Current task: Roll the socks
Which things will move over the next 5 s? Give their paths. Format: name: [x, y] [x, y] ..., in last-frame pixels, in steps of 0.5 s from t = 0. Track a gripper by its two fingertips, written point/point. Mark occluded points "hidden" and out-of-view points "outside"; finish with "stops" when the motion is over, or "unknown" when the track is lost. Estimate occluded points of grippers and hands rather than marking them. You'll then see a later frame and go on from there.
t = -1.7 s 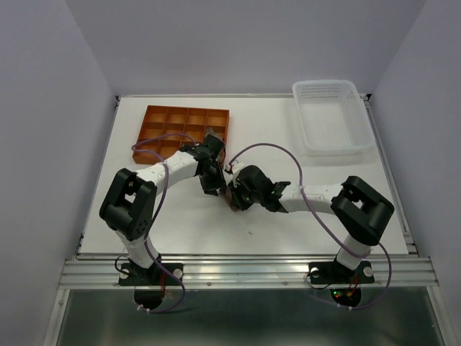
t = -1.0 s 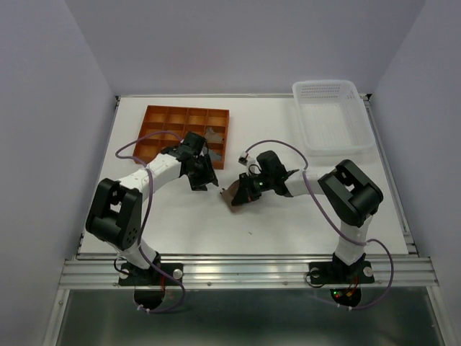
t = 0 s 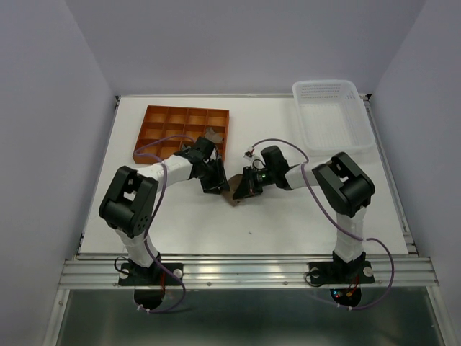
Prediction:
robot's left gripper: [221, 192]/[230, 189] [222, 191]/[229, 189] [222, 191]/[229, 188] [223, 190]/[229, 188] [224, 190]/[231, 188] [221, 187]/[229, 184] [211, 176]/[220, 173] [211, 183]/[219, 180] [219, 190]/[228, 187] [224, 188]/[229, 186] [227, 187]/[229, 187]
robot's right gripper: [233, 197]/[234, 197] [233, 193]/[237, 192] [233, 183]/[241, 177] [230, 200]/[237, 192] [232, 199]/[237, 193] [231, 199]/[233, 196] [230, 196]/[232, 194] [230, 202]/[232, 202] [230, 198]/[232, 199] stops

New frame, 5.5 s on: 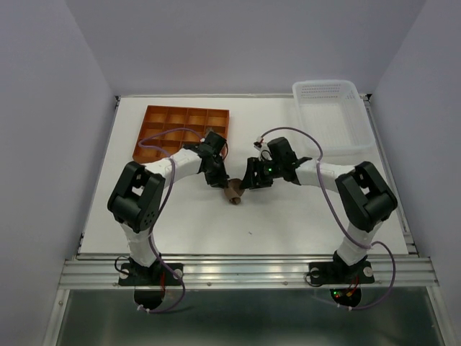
brown sock: [234, 191] [233, 191] hidden [230, 189] [229, 189] [227, 191] [227, 193] [225, 199] [225, 200] [227, 199] [230, 198]
robot's left gripper: [225, 187]/[227, 186] [226, 186]/[228, 186] [226, 187]/[229, 186] [224, 187]/[232, 184] [217, 182]/[227, 179] [212, 181]/[222, 177] [202, 186]/[215, 180] [207, 194]/[220, 188] [211, 196]/[222, 191] [221, 194]/[221, 194] [223, 192]/[223, 192]
robot's right gripper: [239, 188]/[248, 187] [227, 198]/[235, 191] [225, 199]/[234, 192] [229, 194]/[239, 187] [229, 191]/[236, 185] [229, 193]/[231, 191] [228, 199]/[230, 197] [224, 203]/[226, 203] [226, 203]/[227, 202] [226, 201]/[228, 201] [224, 186]/[235, 182]

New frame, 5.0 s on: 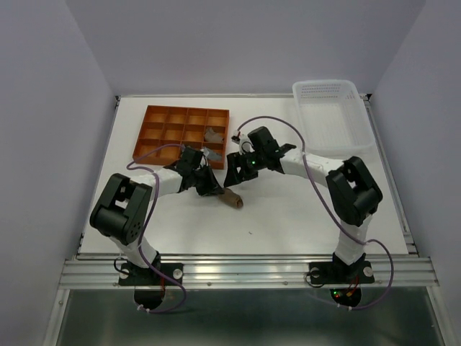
brown sock: [230, 198] [225, 162] [207, 132] [188, 128] [193, 132] stops
robot's left gripper: [223, 192]/[223, 192] [222, 165]/[222, 165] [199, 115]/[199, 115] [186, 120]/[186, 120] [193, 126]/[193, 126] [193, 128]/[193, 128] [192, 132]/[192, 132] [191, 130]/[193, 130] [188, 125]/[195, 129] [188, 119]/[188, 120] [192, 127]/[192, 127]
robot's right gripper: [224, 186]/[235, 182] [255, 150]/[279, 148] [268, 145]/[292, 146] [269, 146]/[294, 146] [269, 148]/[294, 147] [270, 148]/[294, 147] [272, 149]/[297, 149] [274, 154]/[298, 152] stops

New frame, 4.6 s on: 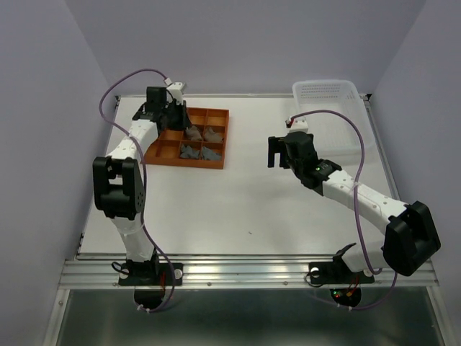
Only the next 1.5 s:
robot's left gripper: [191, 125]/[191, 125] [191, 128]/[191, 128] [193, 135]/[193, 135] [194, 138]/[194, 138]

